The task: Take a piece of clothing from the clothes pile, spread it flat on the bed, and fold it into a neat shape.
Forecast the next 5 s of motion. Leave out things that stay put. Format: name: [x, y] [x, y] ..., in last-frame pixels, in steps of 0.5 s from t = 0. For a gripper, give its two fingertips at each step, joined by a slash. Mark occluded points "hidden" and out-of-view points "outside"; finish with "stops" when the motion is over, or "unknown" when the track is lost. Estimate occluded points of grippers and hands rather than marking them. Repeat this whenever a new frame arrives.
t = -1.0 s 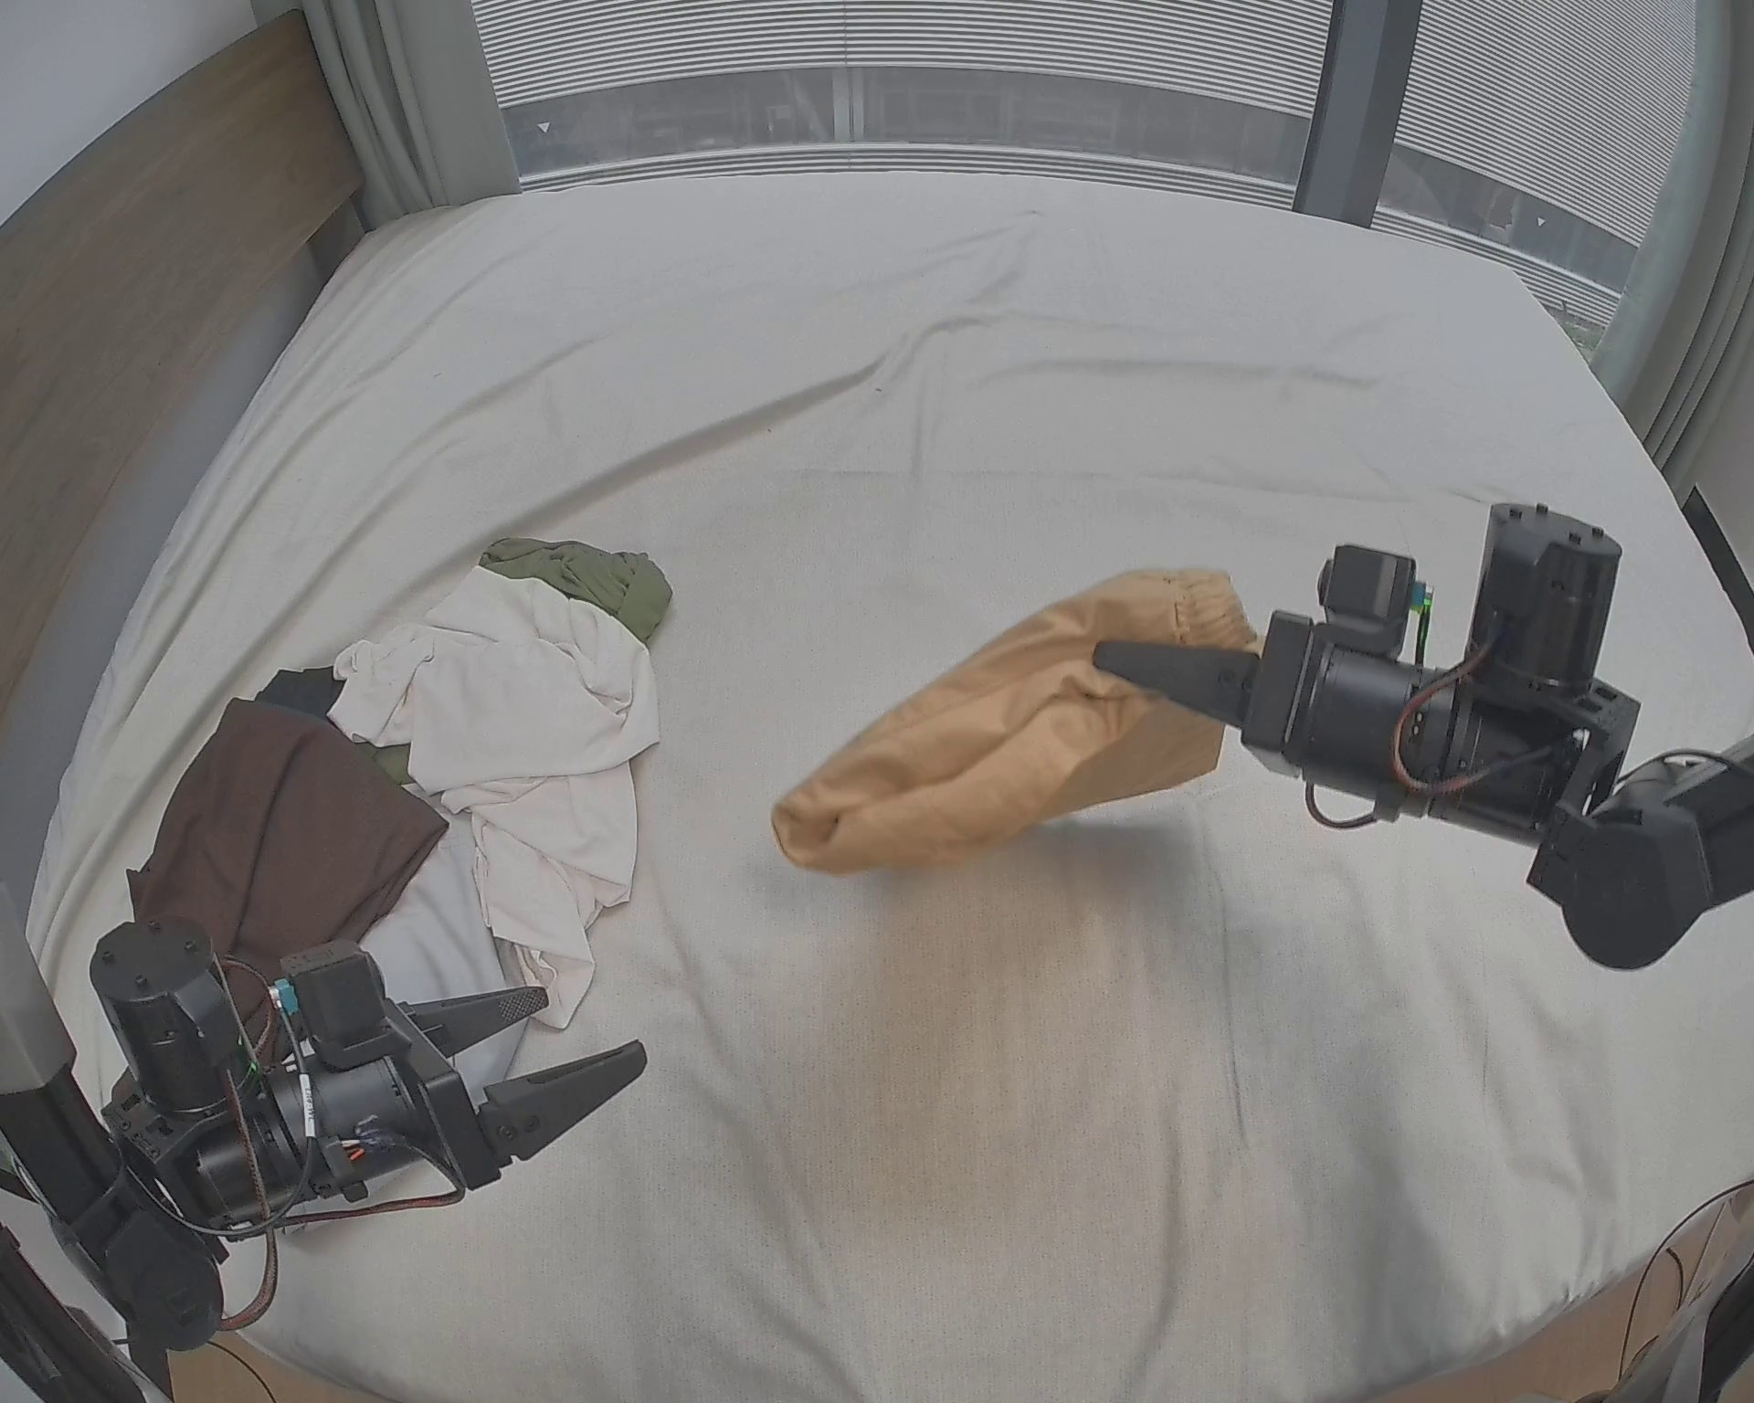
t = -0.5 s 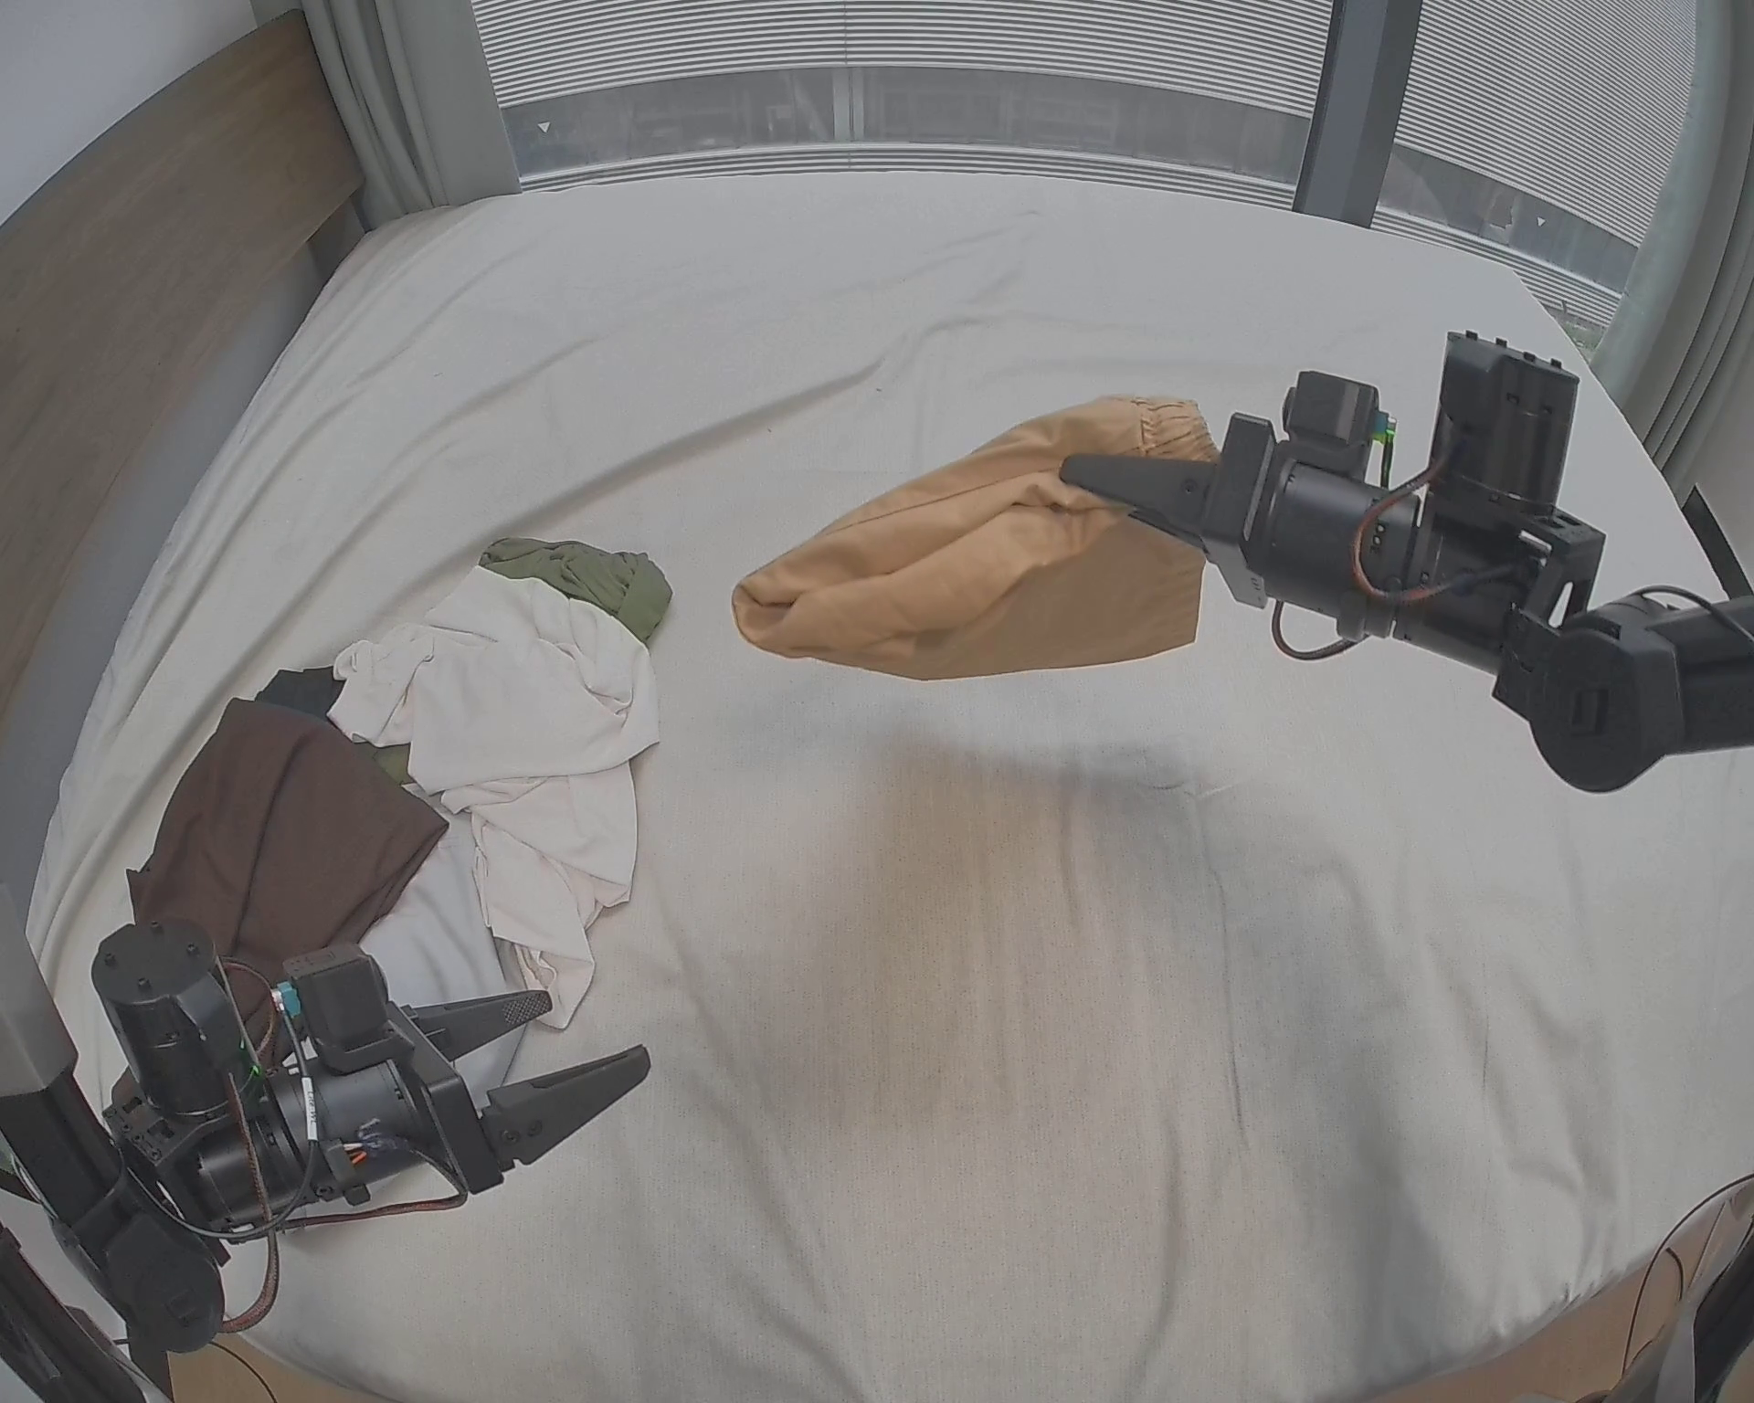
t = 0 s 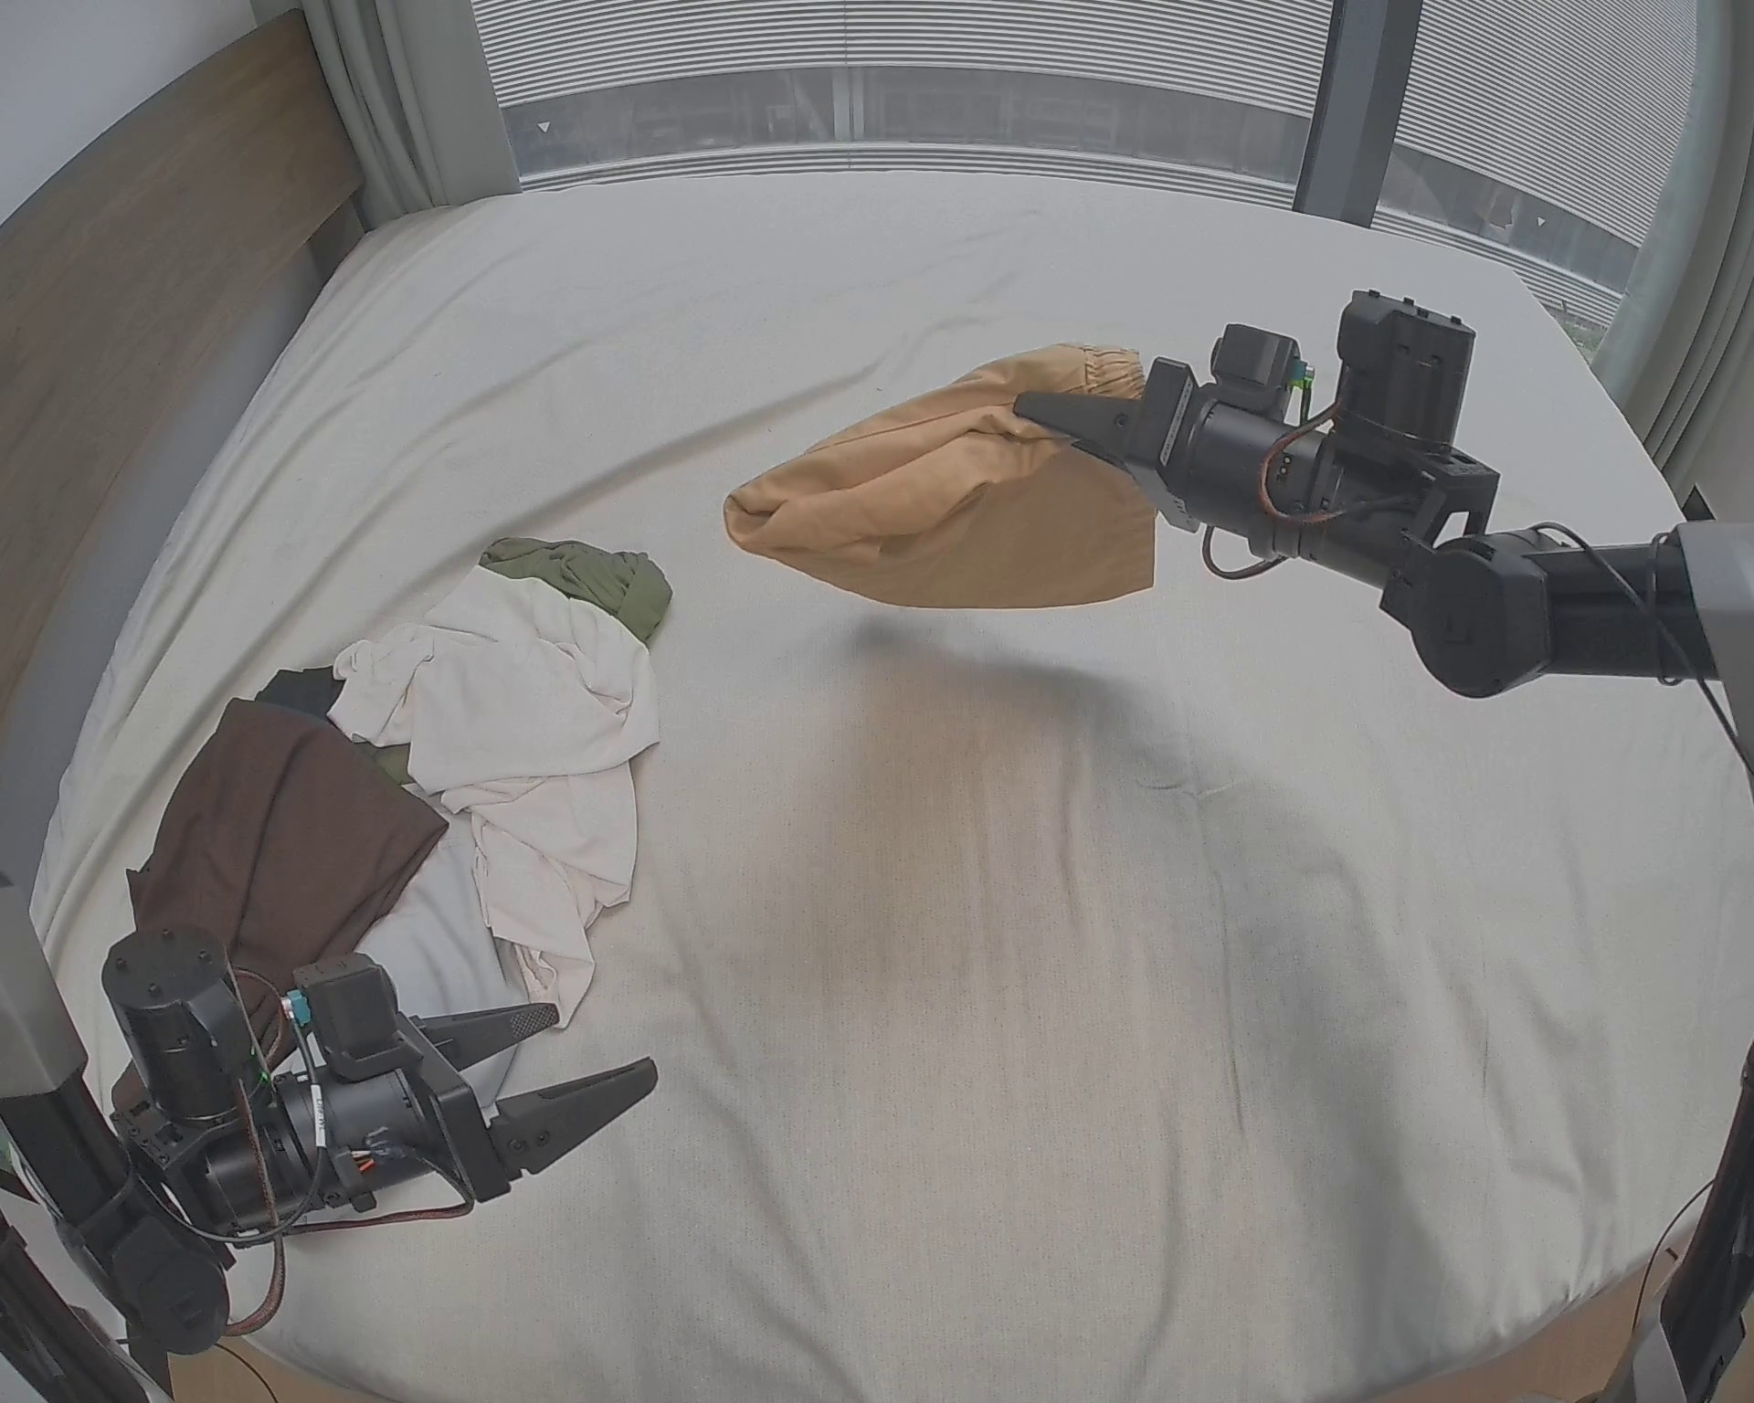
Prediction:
tan shorts: [968, 493] [951, 591] [940, 676] [951, 708] stops
robot's left gripper: [555, 1011]/[648, 1071] [559, 1020]/[653, 1079] [560, 1023]/[653, 1081] [559, 1017]/[652, 1074] [592, 987]/[678, 1063] [508, 1024]/[579, 1129] [273, 1137]/[284, 1244] [129, 1167]/[215, 1306] [95, 1166]/[206, 1248] [82, 1175]/[204, 1245] [81, 1174]/[205, 1247]
robot's right gripper: [1019, 390]/[1025, 397] [1001, 562]/[1008, 567] [1026, 714]/[1031, 717] [1004, 811]/[1071, 838] [1153, 854]/[1215, 860] [1520, 933]/[1519, 876] [1676, 1178]/[1693, 1048] [1646, 1182]/[1728, 1099] [1663, 1161]/[1751, 1106] stops

